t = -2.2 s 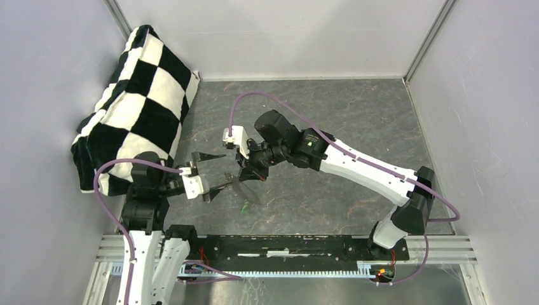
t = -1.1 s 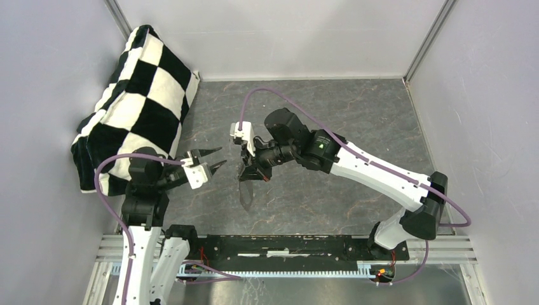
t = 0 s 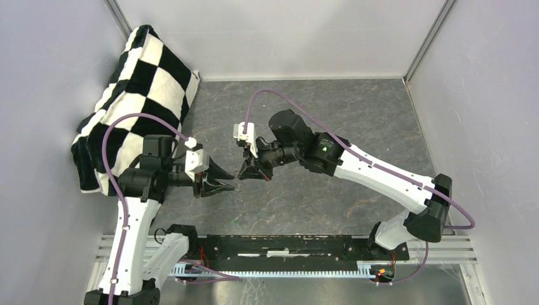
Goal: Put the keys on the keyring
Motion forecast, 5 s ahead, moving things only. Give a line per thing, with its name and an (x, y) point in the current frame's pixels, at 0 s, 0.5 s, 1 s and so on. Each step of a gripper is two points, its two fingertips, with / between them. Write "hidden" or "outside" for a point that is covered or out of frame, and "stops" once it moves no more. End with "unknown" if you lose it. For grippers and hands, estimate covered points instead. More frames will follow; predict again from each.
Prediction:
large metal keyring: (237, 190) (238, 191) (241, 191) (242, 189) (241, 188) (240, 186) (242, 180) (242, 174) (241, 174) (244, 175) (245, 176)
green-tagged key: (236, 216) (237, 216) (242, 215) (244, 209) (242, 210) (245, 214) (250, 205) (248, 193) (241, 197) (246, 201) (246, 199)
robot's left gripper: (234, 178)/(235, 187) (235, 177)/(235, 185) (236, 175)/(236, 180) (238, 176)/(238, 176) (238, 176)/(238, 176) (237, 170)/(237, 170) (239, 166)/(239, 166) (239, 161)/(239, 161) stops
robot's right gripper: (239, 176)/(239, 176) (238, 178)/(238, 178) (237, 178)/(237, 178) (242, 181)/(242, 174) (263, 182)/(263, 171) (257, 178)/(257, 167) (251, 178)/(251, 167) (245, 161)/(245, 147) (240, 165)/(240, 156) (240, 159)/(240, 153) (239, 157)/(239, 157)

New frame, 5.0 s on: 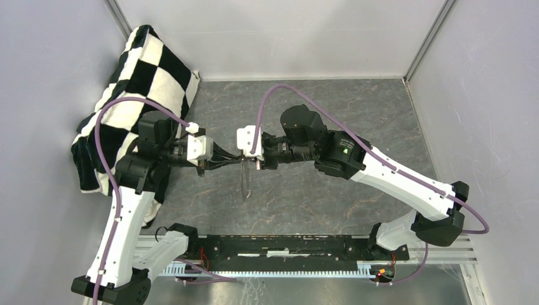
large metal keyring: (245, 176) (253, 180) (245, 181) (249, 186) (250, 189) (247, 188) (241, 186) (245, 189) stops
green-tagged key: (246, 199) (266, 202) (244, 207) (258, 208) (260, 212) (259, 215) (236, 208) (245, 211) (245, 207) (248, 206) (254, 208)
robot's left gripper: (241, 160)/(241, 160) (239, 167)/(239, 175) (242, 160)/(243, 170) (242, 167)/(241, 177) (243, 168)/(243, 175) (243, 173)/(243, 173) stops
robot's right gripper: (239, 157)/(239, 157) (246, 164)/(246, 164) (246, 166)/(246, 166) (245, 167)/(245, 167) (241, 170)/(241, 170) (241, 170)/(241, 170) (237, 171)/(237, 155) (239, 178)/(236, 169) (239, 177)/(237, 171) stops

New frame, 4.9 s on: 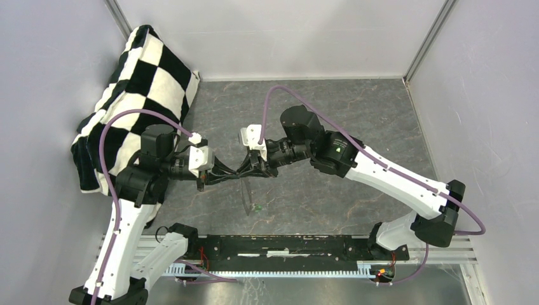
large metal keyring: (246, 189) (242, 188) (246, 188) (248, 190) (247, 190) (244, 190) (246, 192) (247, 192) (239, 193) (234, 197) (238, 193)
green-tagged key: (257, 208) (244, 208) (257, 205) (262, 210) (261, 213) (249, 211) (250, 216) (249, 216) (240, 214) (238, 214) (242, 216)
robot's left gripper: (240, 176)/(240, 176) (240, 175)/(240, 178) (241, 178)/(241, 185) (242, 169)/(241, 183) (243, 174)/(243, 177) (243, 178)/(243, 178) (243, 176)/(243, 179) (242, 177)/(242, 177) (235, 178)/(235, 178) (232, 185)/(232, 185) (237, 179)/(237, 179)
robot's right gripper: (238, 173)/(238, 171) (242, 172)/(242, 172) (242, 172)/(242, 172) (242, 172)/(242, 172) (241, 174)/(241, 174) (241, 174)/(241, 174) (240, 175)/(240, 175) (240, 177)/(239, 176) (244, 183)/(243, 173) (248, 181)/(247, 169) (276, 155)/(287, 142)

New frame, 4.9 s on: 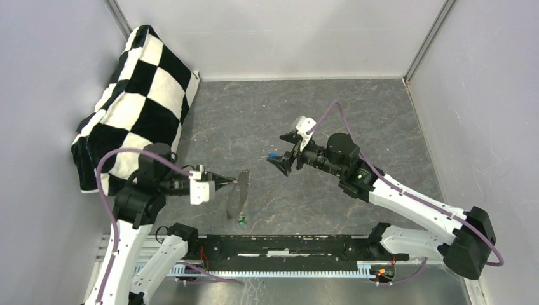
large metal keyring: (237, 195) (240, 185) (240, 185) (241, 188) (239, 187) (240, 186) (241, 189) (241, 187) stops
green-tagged key: (242, 220) (245, 202) (243, 201) (246, 211) (242, 202) (247, 206) (248, 213) (245, 205) stops
blue-tagged key: (275, 157) (275, 157) (275, 157) (275, 157) (274, 159) (272, 161) (272, 161) (272, 161) (271, 161) (270, 163) (264, 176)
robot's right gripper: (267, 157)/(279, 137) (287, 161)/(296, 155) (275, 155)/(282, 152) (277, 156)/(283, 153) (279, 157)/(281, 156) (277, 154)/(277, 154) (274, 154)/(282, 150) (276, 156)/(281, 153) (276, 157)/(278, 156) (275, 155)/(275, 155) (273, 161)/(273, 161)

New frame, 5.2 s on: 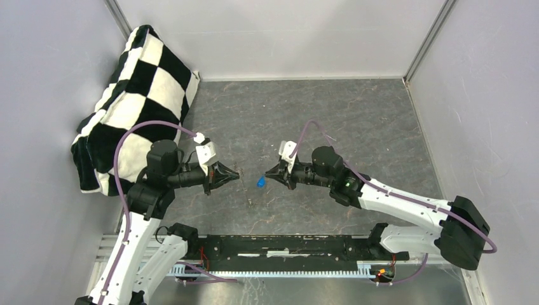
blue-tagged key: (262, 181) (269, 190) (292, 205) (292, 205) (292, 205) (292, 205) (292, 205) (292, 203) (288, 197) (265, 179) (255, 177)
robot's right gripper: (266, 173)/(266, 173) (272, 179)/(272, 179) (292, 196)/(294, 193) (286, 188)/(299, 171) (296, 177)/(311, 167) (297, 195)/(307, 189) (293, 199)/(297, 196) (295, 197)/(295, 197) (289, 189)/(289, 189) (268, 173)/(268, 173) (254, 172)/(254, 172)

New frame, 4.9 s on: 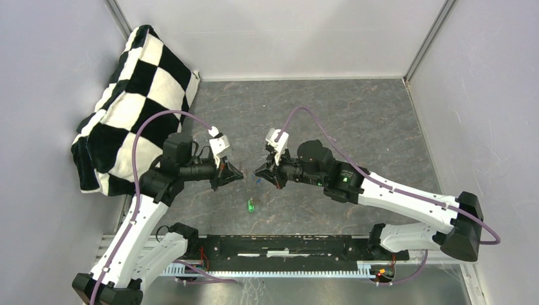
blue-tagged key: (257, 179) (252, 177) (248, 178) (247, 177) (245, 176) (245, 180) (246, 181) (247, 182) (249, 183) stops
robot's right gripper: (256, 172)/(256, 172) (246, 173)/(246, 173) (243, 169)/(243, 169) (240, 169)/(240, 169) (240, 169)/(240, 169) (240, 168)/(240, 168) (242, 168)/(242, 168) (245, 168)/(245, 168) (247, 170)/(247, 170) (254, 171)/(260, 161) (258, 180)/(259, 160)

